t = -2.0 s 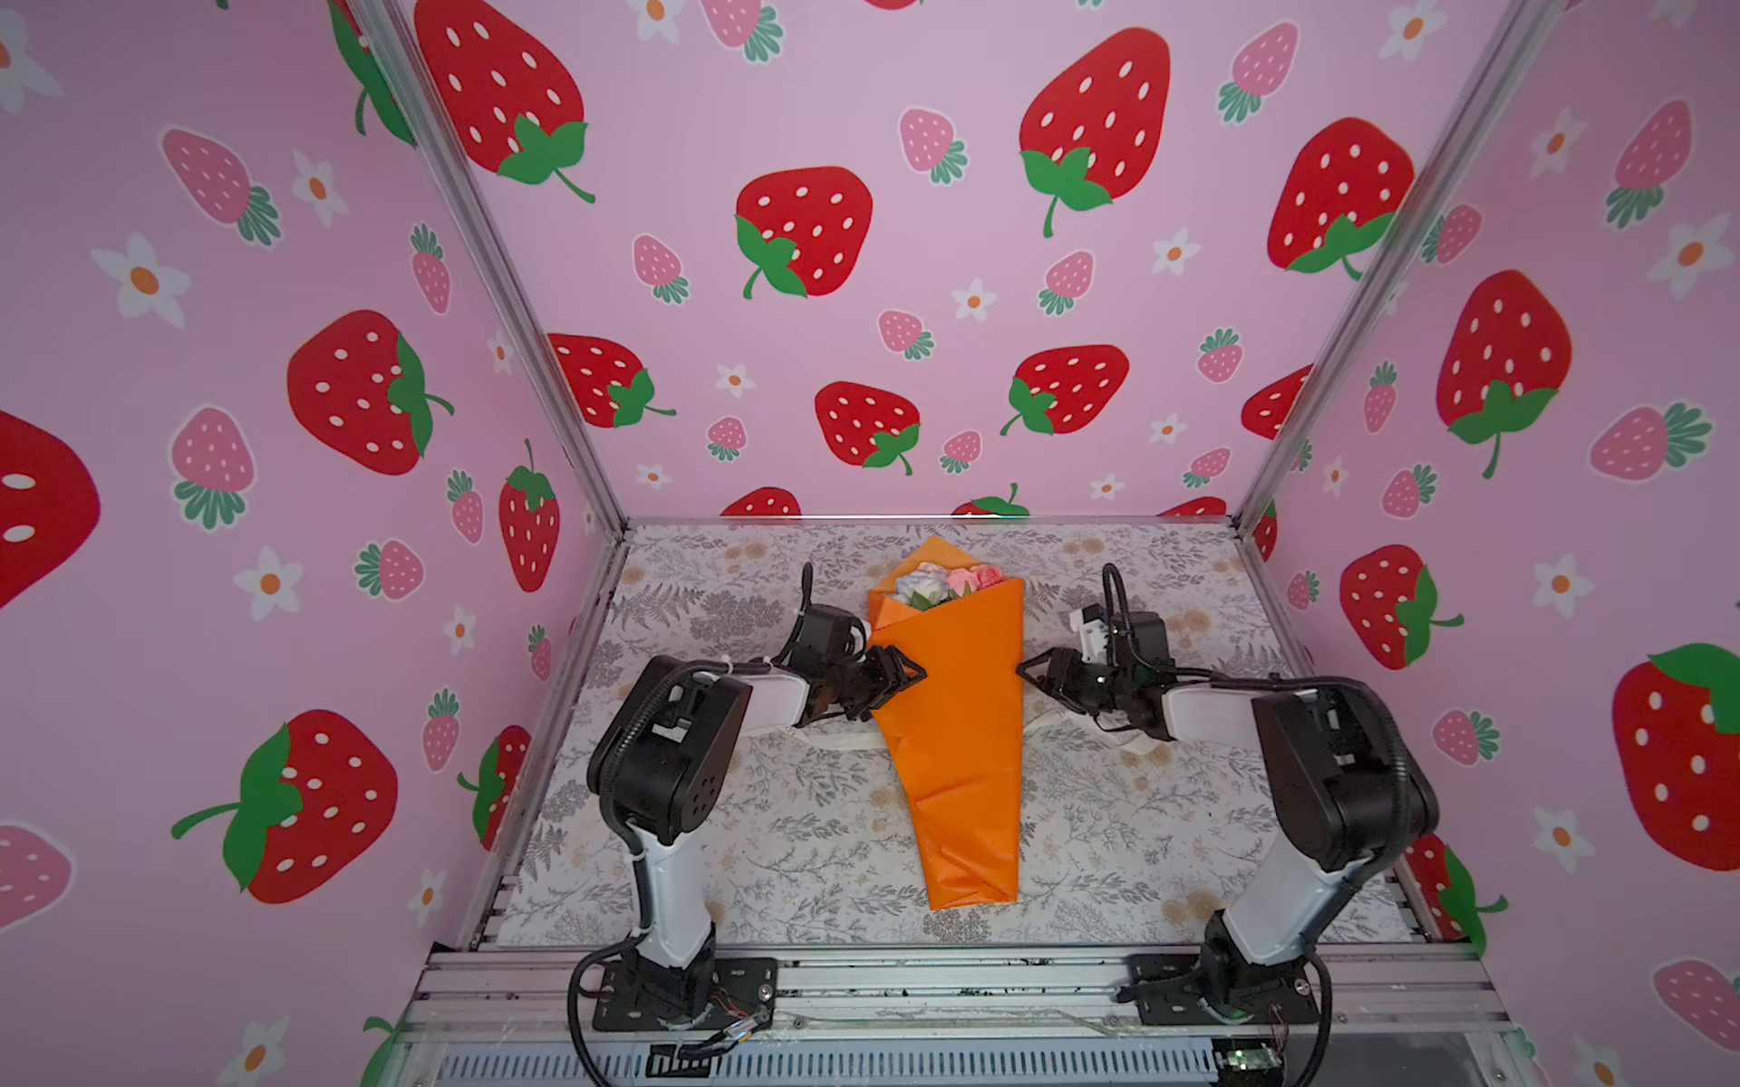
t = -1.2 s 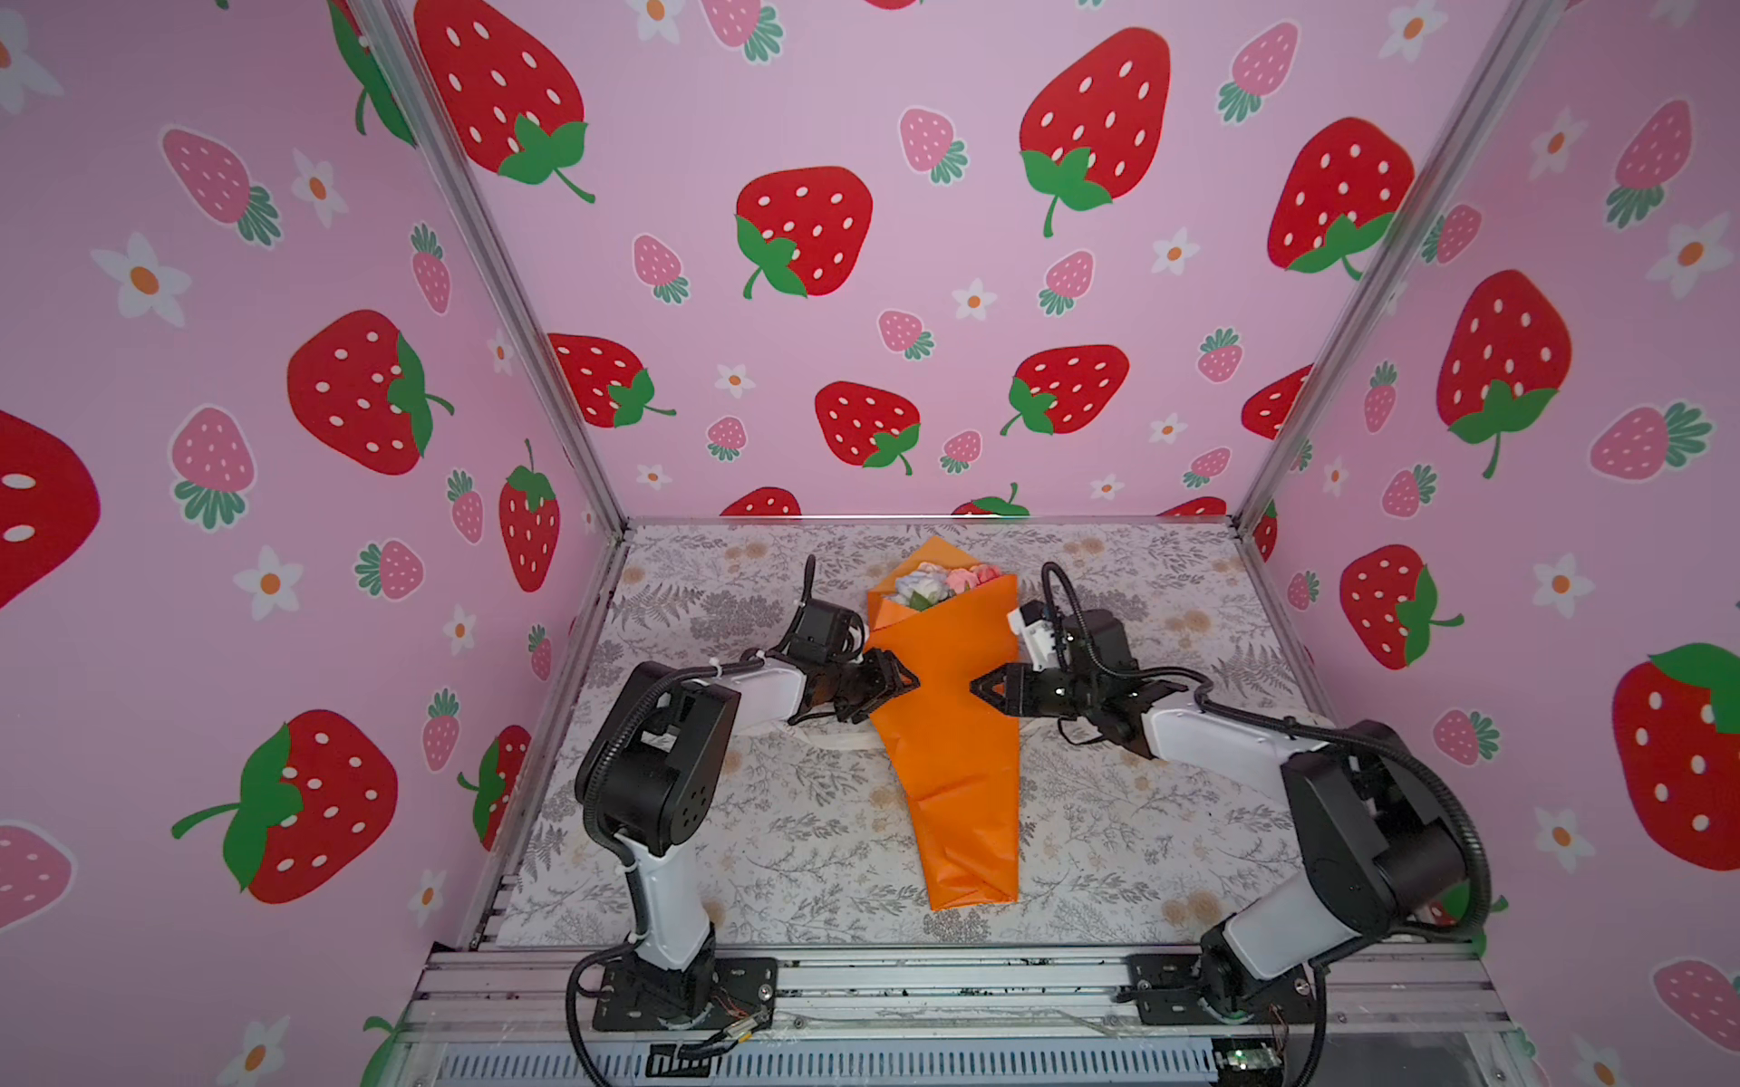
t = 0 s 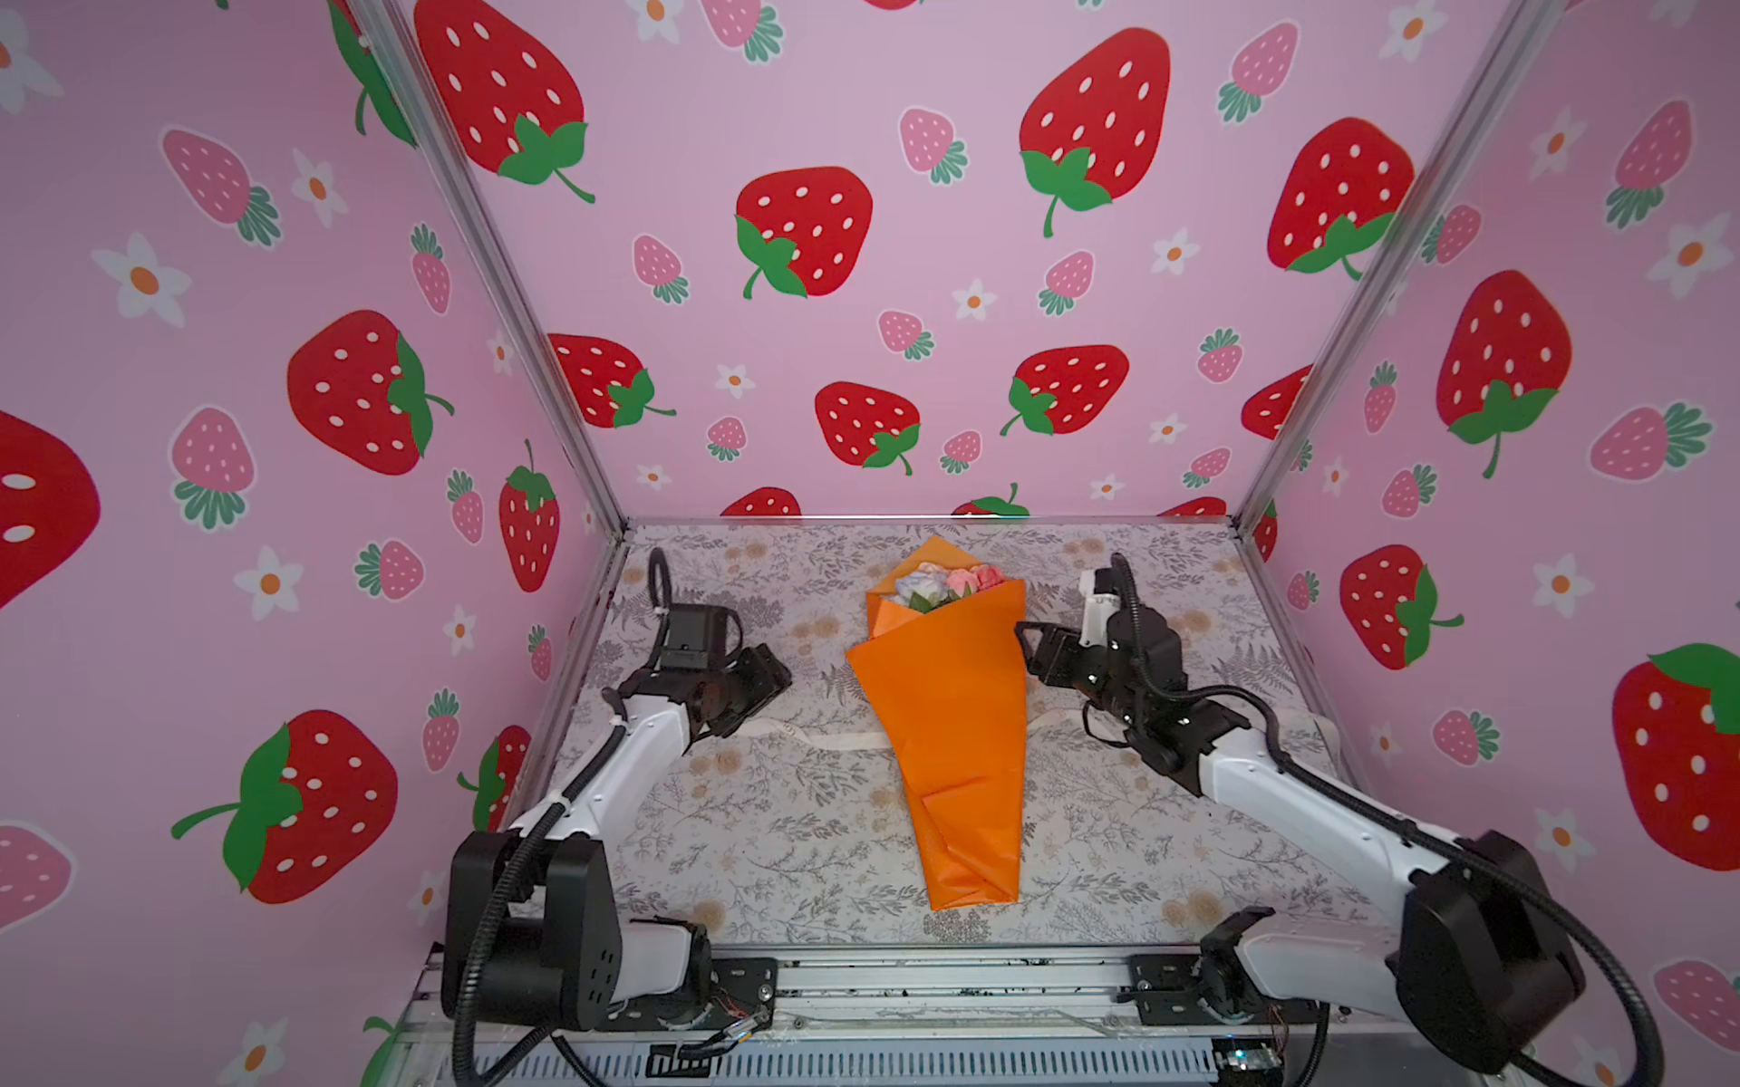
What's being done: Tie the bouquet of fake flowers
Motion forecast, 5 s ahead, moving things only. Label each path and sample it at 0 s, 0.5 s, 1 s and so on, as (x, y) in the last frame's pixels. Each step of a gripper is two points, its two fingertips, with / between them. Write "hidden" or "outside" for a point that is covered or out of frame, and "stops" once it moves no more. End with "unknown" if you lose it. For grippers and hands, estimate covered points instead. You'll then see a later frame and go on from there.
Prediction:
cream ribbon: (952, 728) (952, 728) (952, 728) (952, 727) (952, 726) (952, 722) (952, 717) (968, 710) (996, 701) (995, 699) (929, 700)
robot's left gripper: (754, 700)/(790, 671) (670, 749)/(702, 706) (667, 724)/(690, 692) (696, 693)/(697, 691) (695, 667)/(695, 667) (701, 668)/(701, 668) (712, 665)/(712, 665) (724, 670)/(724, 670) (731, 681)/(731, 681) (746, 689)/(746, 689) (775, 680)/(775, 680)
robot's right gripper: (1020, 625)/(1048, 633) (1116, 661)/(1148, 678) (1139, 680)/(1170, 703) (1219, 707)/(1247, 739) (1281, 686)/(1312, 721) (1279, 692)/(1301, 717) (1286, 668)/(1286, 668) (1353, 572)/(1353, 572) (1412, 587)/(1412, 587) (1371, 549)/(1371, 549) (1013, 555)/(1014, 555)

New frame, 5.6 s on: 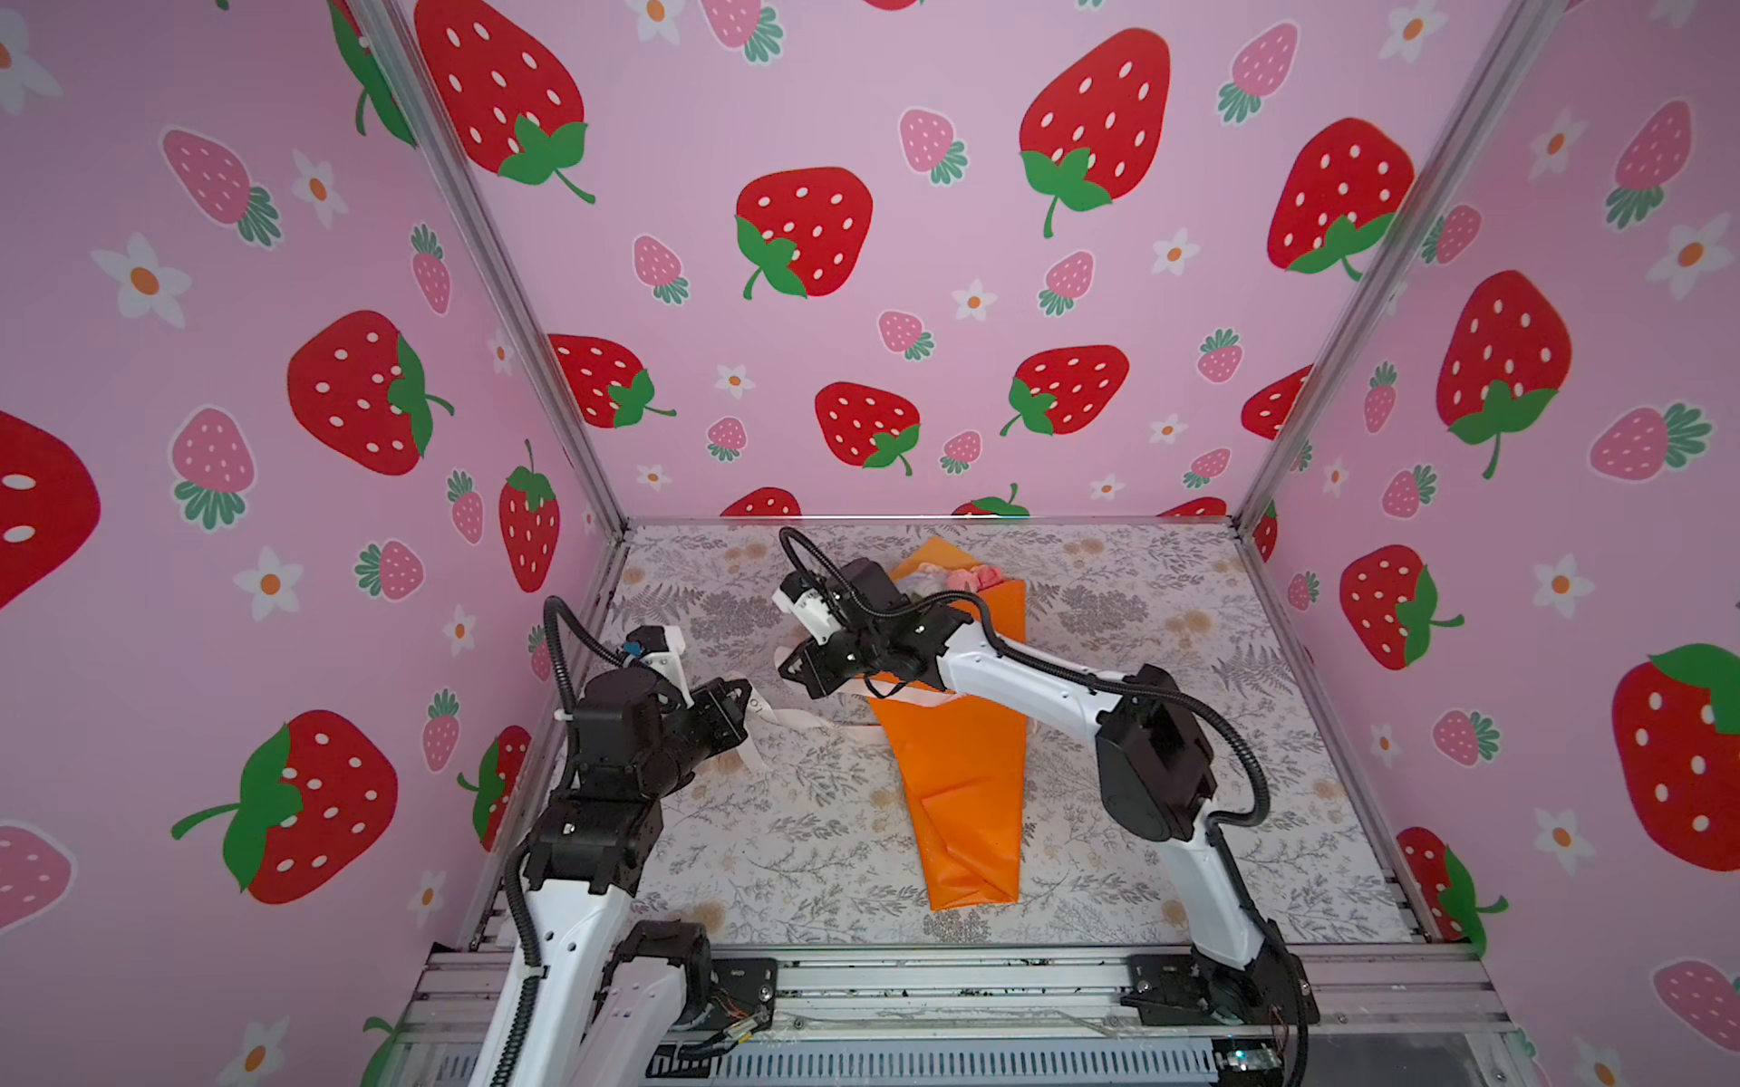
cream ribbon: (845, 701) (826, 711) (815, 716) (813, 717) (813, 717) (813, 717) (829, 704) (845, 690) (851, 690) (859, 690) (889, 685)
robot's left gripper: (747, 683)/(747, 683) (751, 665)/(753, 664) (739, 652)/(752, 647) (746, 724)/(784, 702) (767, 696)/(802, 675) (779, 697)/(787, 692) (789, 608)/(789, 608) (892, 580)/(892, 580) (922, 585)/(922, 585) (915, 584)/(924, 585) (874, 639)/(909, 638)
robot's right gripper: (780, 670)/(781, 670) (833, 682)/(850, 669) (852, 699)/(869, 678) (838, 710)/(856, 695) (850, 715)/(870, 700) (857, 716)/(877, 701) (922, 682)/(945, 674) (917, 675)/(932, 659) (884, 649)/(904, 628) (905, 616)/(905, 616) (948, 586)/(948, 586)

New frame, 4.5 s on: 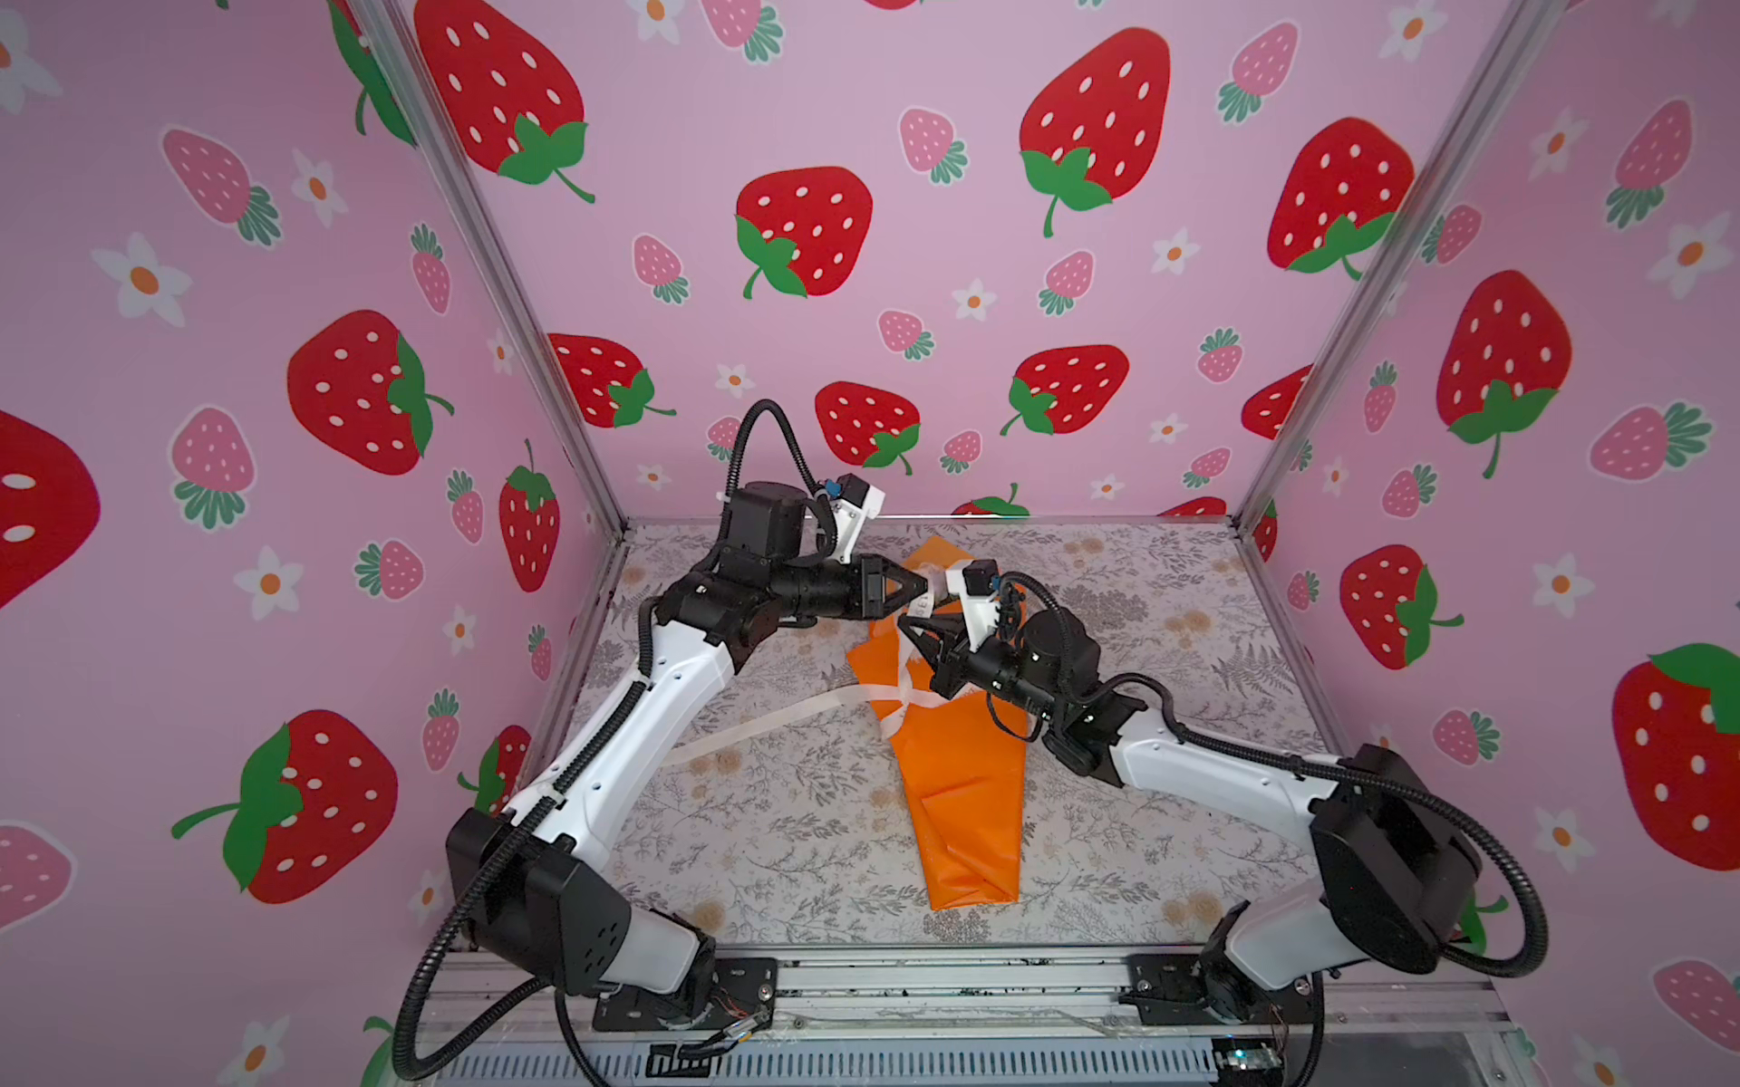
cream ribbon: (859, 690) (889, 685) (919, 679) (919, 679) (919, 679) (922, 681) (924, 682) stops
robot's left gripper: (914, 584)/(924, 585) (874, 639)/(909, 638) (890, 686)/(929, 693) (897, 666)/(937, 679) (894, 692)/(930, 709) (910, 705)/(919, 710) (891, 687)/(924, 707) (891, 708)/(923, 731) (902, 712)/(909, 718) (903, 700)/(908, 703) (906, 697)/(910, 700)
robot's right gripper: (905, 616)/(905, 616) (948, 586)/(948, 586) (954, 566)/(954, 566) (951, 551)/(952, 551) (960, 571)/(962, 570) (958, 577)/(960, 577) (961, 583)/(963, 582) (964, 587)/(965, 586) (965, 589)/(967, 588) (958, 605)/(962, 604) (947, 659)/(961, 658)

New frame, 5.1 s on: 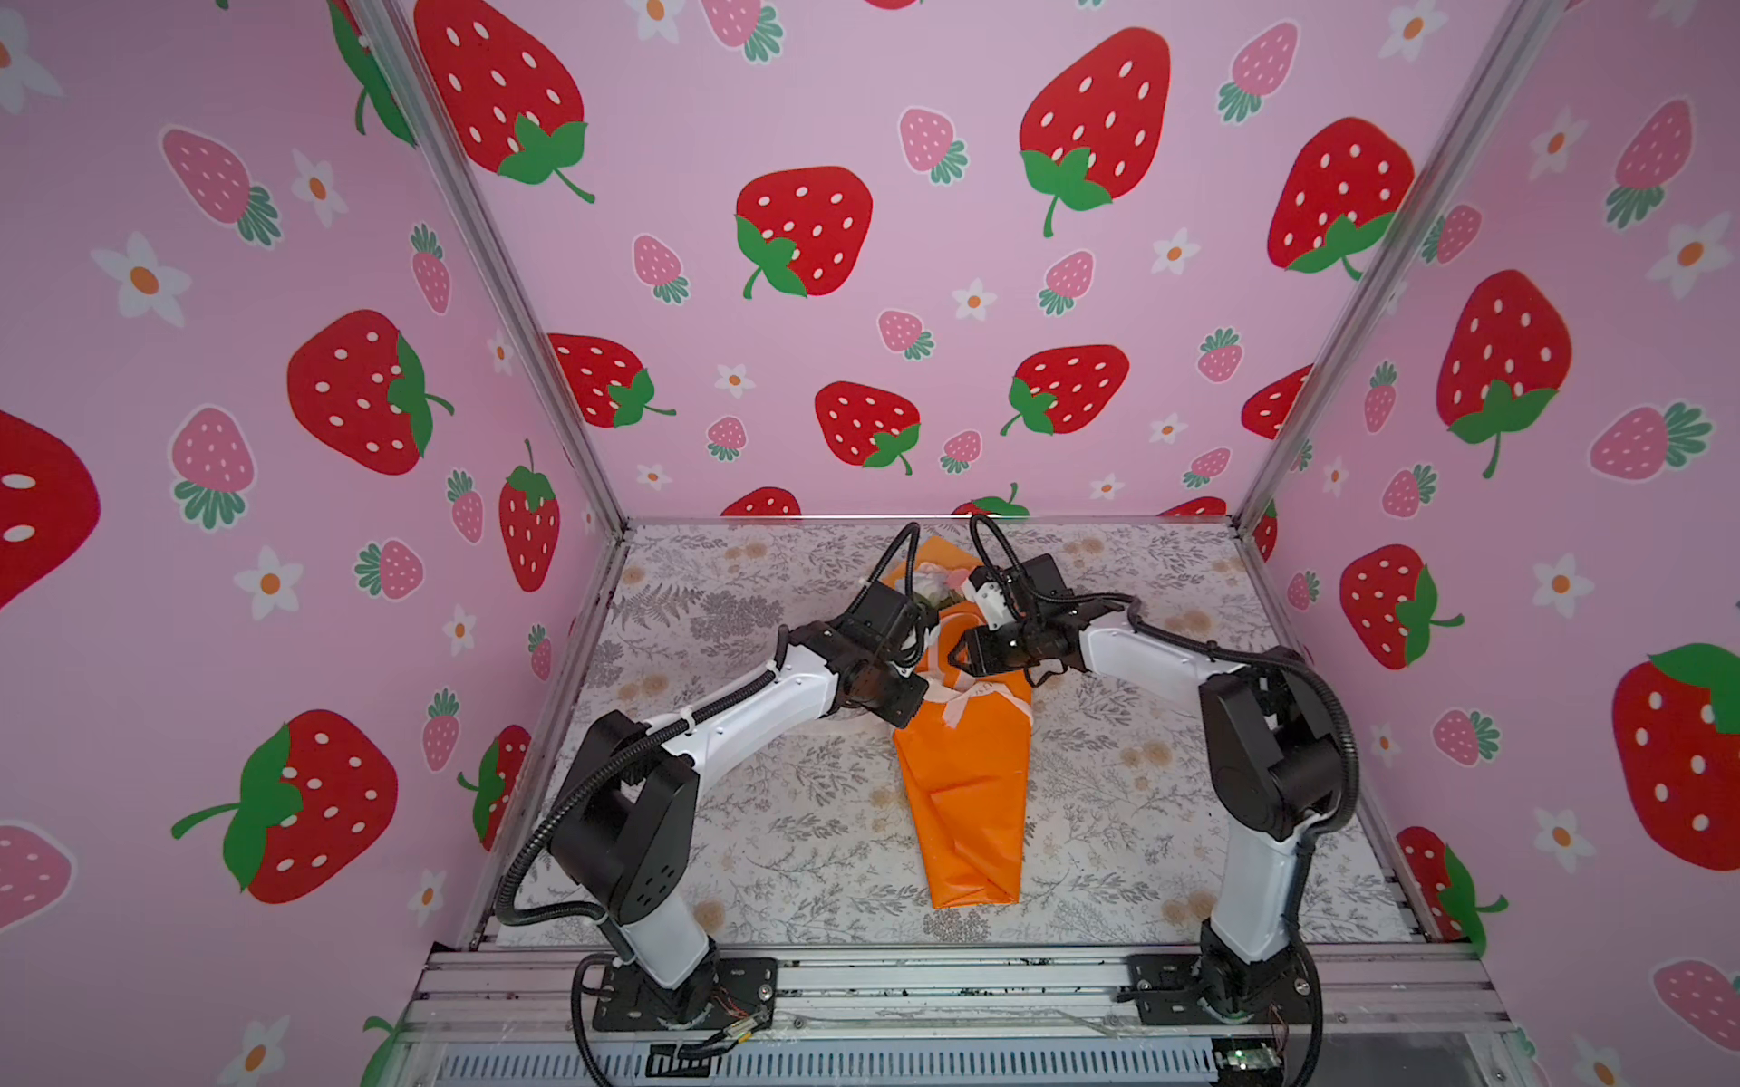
robot's right gripper: (950, 656)/(969, 655) (985, 694)/(1008, 694) (954, 721)/(976, 721) (949, 719)/(967, 726) (947, 722)/(957, 728) (954, 727)/(954, 727) (1011, 770)/(1011, 770) (954, 732)/(975, 734) (941, 720)/(962, 720) (959, 720)/(959, 720) (1052, 762)/(1053, 762)

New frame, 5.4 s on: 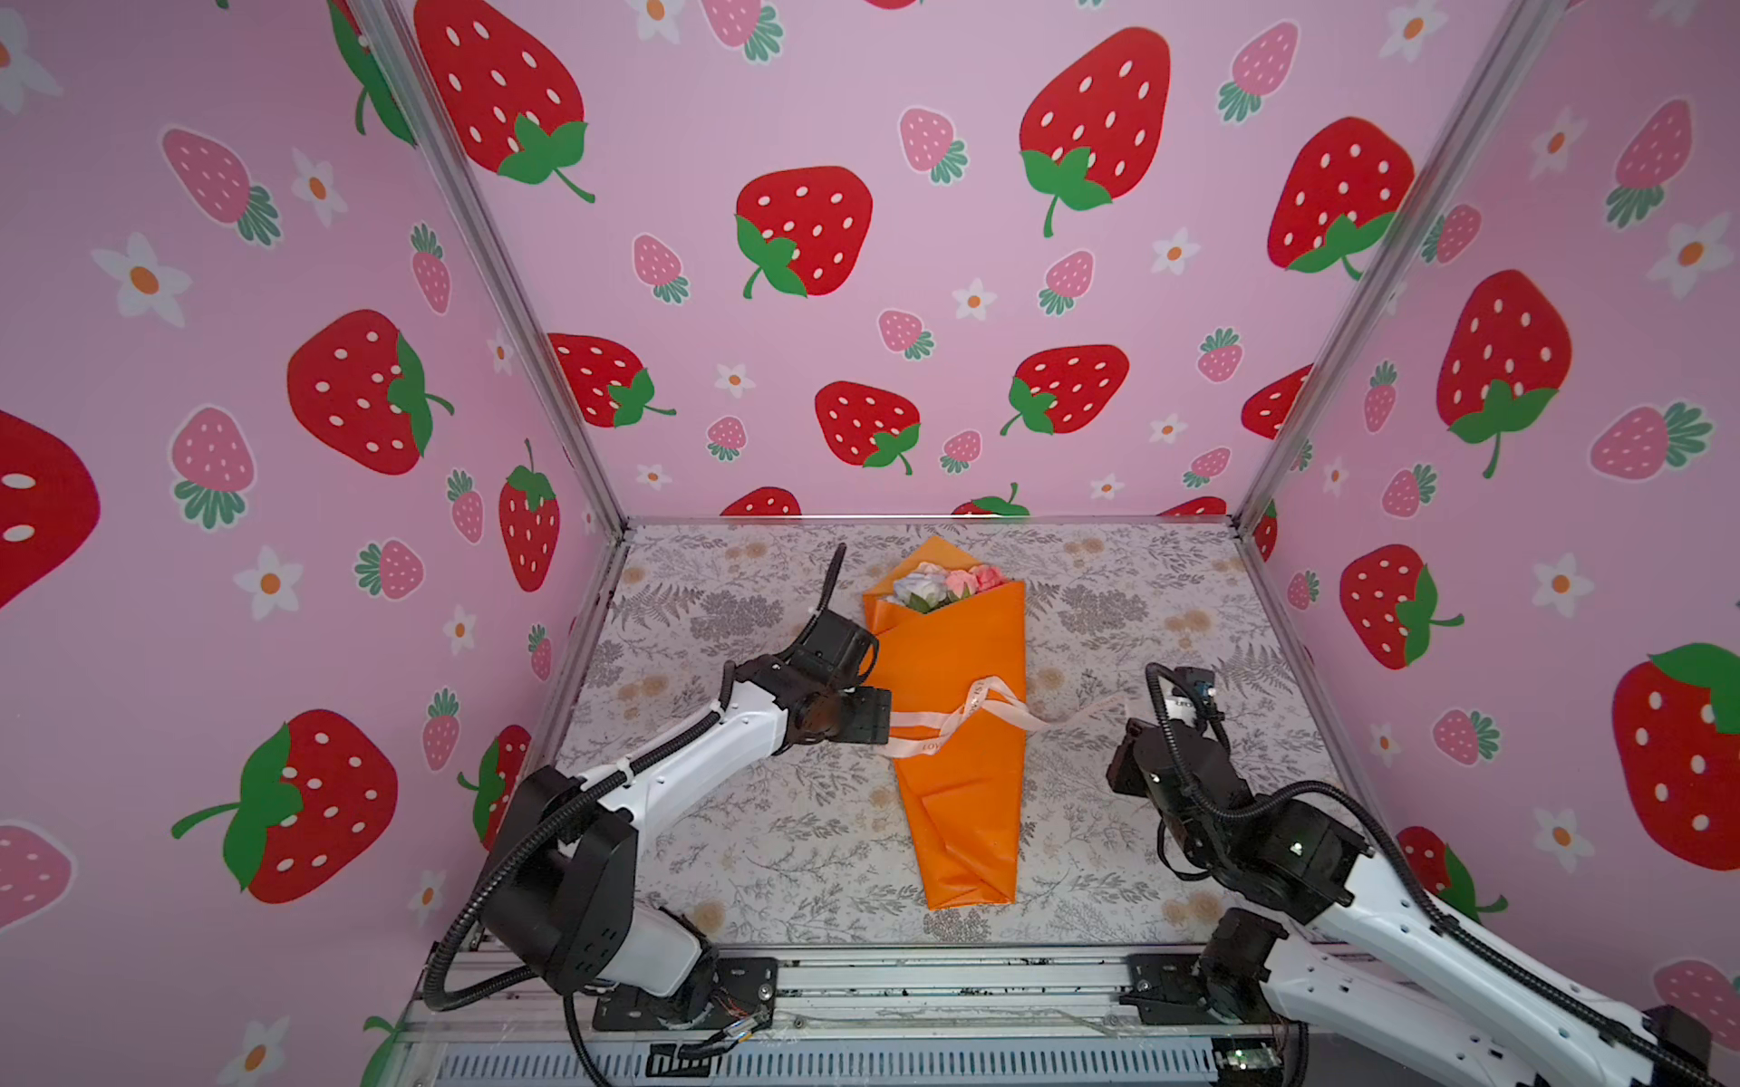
robot's left gripper: (827, 718)/(883, 720) (751, 751)/(802, 725) (762, 736)/(805, 713) (772, 733)/(807, 713) (790, 717)/(796, 714) (796, 691)/(796, 691) (817, 730)/(817, 730) (827, 719)/(827, 719) stops
robot's right gripper: (1134, 722)/(1134, 722) (1163, 685)/(1164, 685) (1156, 680)/(1156, 680) (1159, 679)/(1159, 679) (1162, 679)/(1162, 679) (1241, 690)/(1241, 691) (1181, 735)/(1214, 750) (1070, 749)/(1090, 774) (1046, 737)/(1054, 769) (1051, 726)/(1051, 746) (1041, 709)/(1041, 735)

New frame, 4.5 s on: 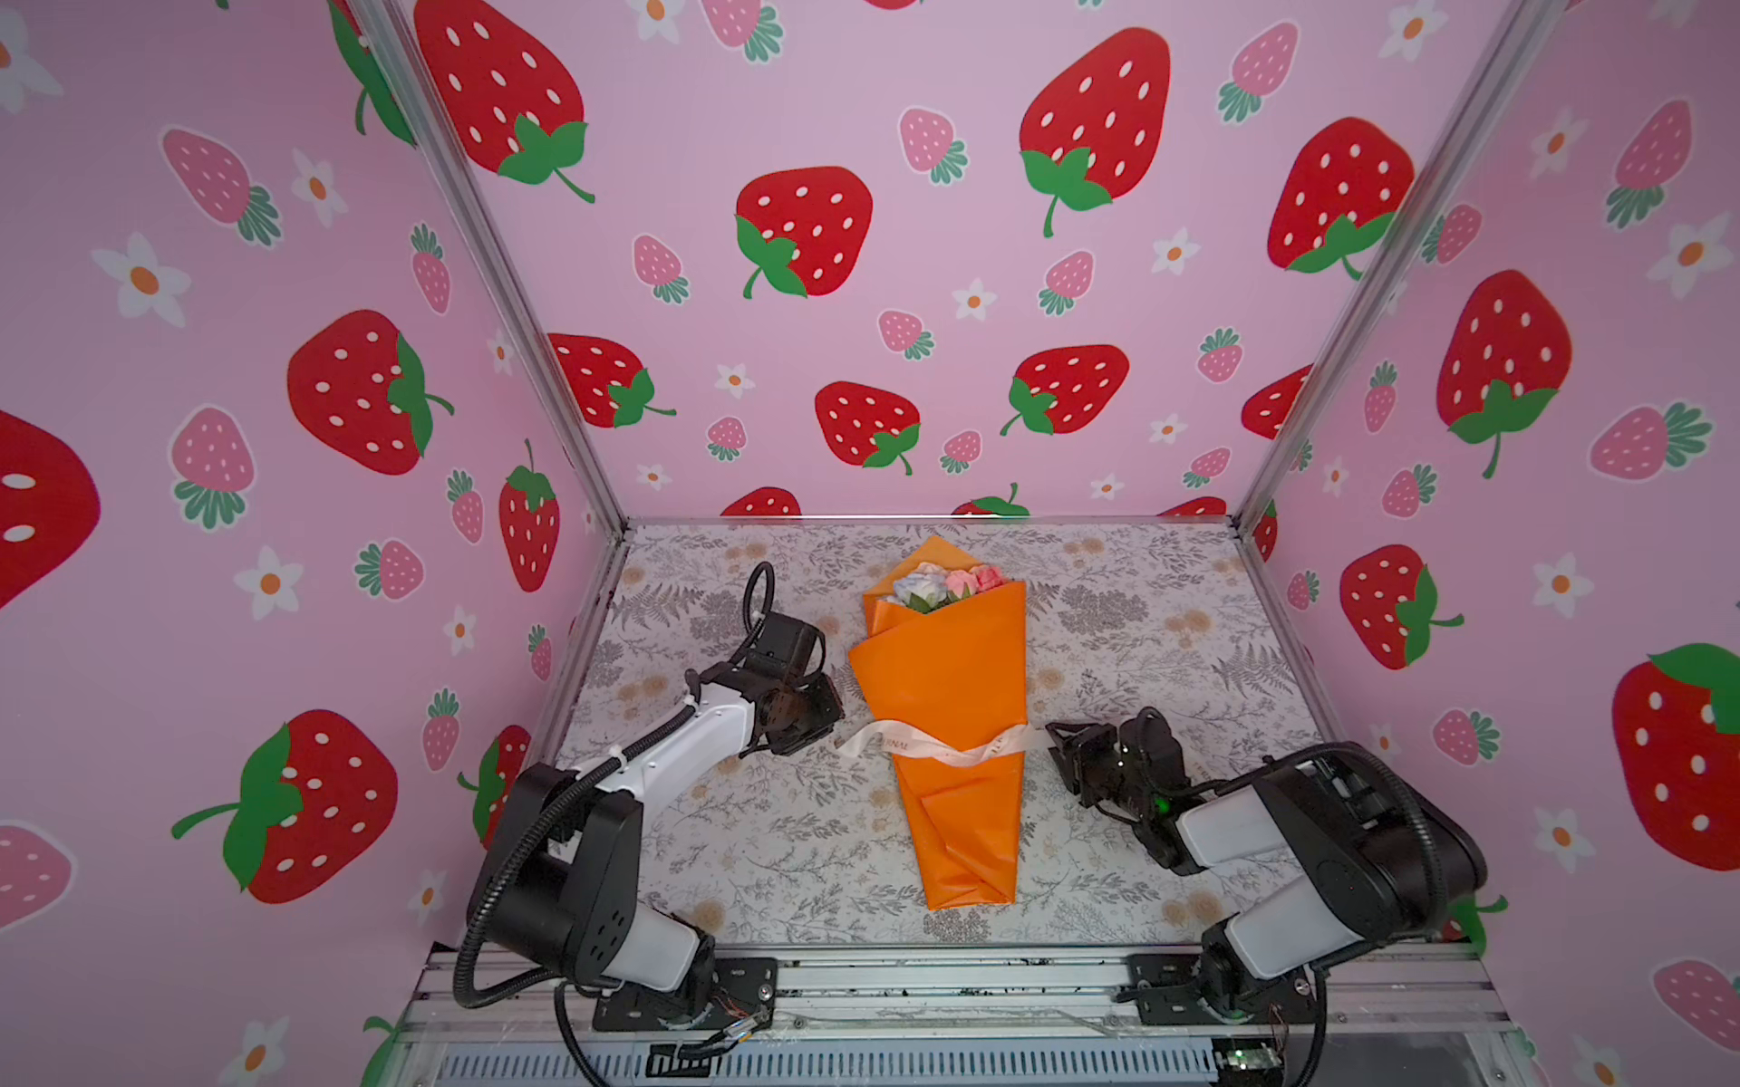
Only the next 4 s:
robot's left gripper: (832, 721)/(832, 721) (832, 719)/(832, 719) (831, 717)/(831, 717) (829, 713)/(829, 713) (812, 729)/(813, 729) (753, 748)/(753, 748) (681, 776)/(681, 776) (663, 798)/(664, 798) (664, 764)/(674, 754)
robot's right gripper: (1051, 726)/(1051, 746) (1041, 709)/(1041, 735) (1051, 717)/(1051, 724) (1069, 697)/(1069, 698) (1131, 627)/(1131, 627) (1197, 614)/(1197, 614) (1216, 646)/(1217, 646) (1234, 684)/(1234, 684) (1204, 639)/(1208, 641)

